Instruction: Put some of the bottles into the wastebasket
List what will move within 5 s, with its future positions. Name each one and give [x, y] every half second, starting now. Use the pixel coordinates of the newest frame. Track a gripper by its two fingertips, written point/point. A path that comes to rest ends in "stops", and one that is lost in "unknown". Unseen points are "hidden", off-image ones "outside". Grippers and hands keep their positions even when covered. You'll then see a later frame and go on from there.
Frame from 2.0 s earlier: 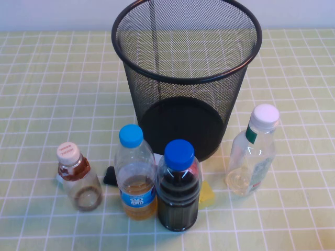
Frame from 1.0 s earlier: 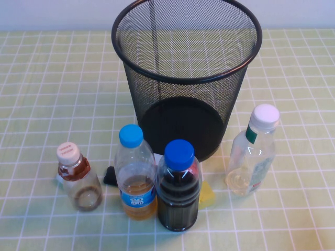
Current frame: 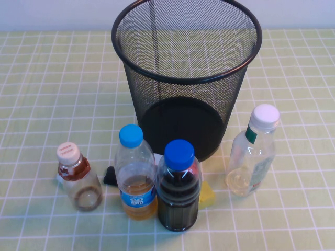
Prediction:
clear bottle with white cap and green label: [252, 152] [252, 152] [252, 152] [252, 152] [257, 147] [282, 123] [294, 47] [212, 18] [199, 73] [206, 80] [199, 92]
right gripper: outside outside outside [295, 104]/[306, 79] [264, 116]/[269, 94] [276, 96]/[283, 75] [318, 31]/[326, 17] outside [195, 50]/[200, 30] [197, 37]/[202, 16] outside

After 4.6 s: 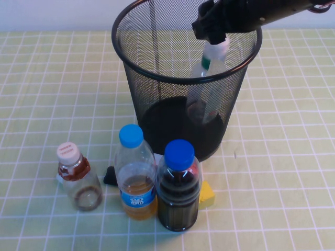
clear bottle with white cap and green label: [208, 81] [197, 94] [185, 107] [183, 110] stops

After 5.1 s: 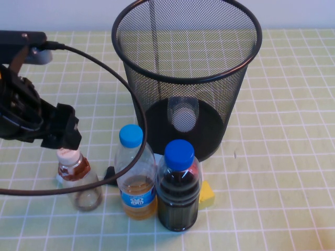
clear bottle with white cap and green label: [183, 110] [183, 110] [183, 110] [183, 110] [183, 110] [189, 109] stops
small bottle with pale cap and brown label: [79, 178] [74, 148] [69, 119] [86, 79] [139, 24] [154, 69] [157, 99] stops
left gripper: [73, 147]/[74, 123] [68, 122]/[72, 101] [63, 97]/[70, 79] [60, 83]/[69, 65] outside [140, 21]/[145, 6] [99, 22]/[104, 6] outside outside outside outside

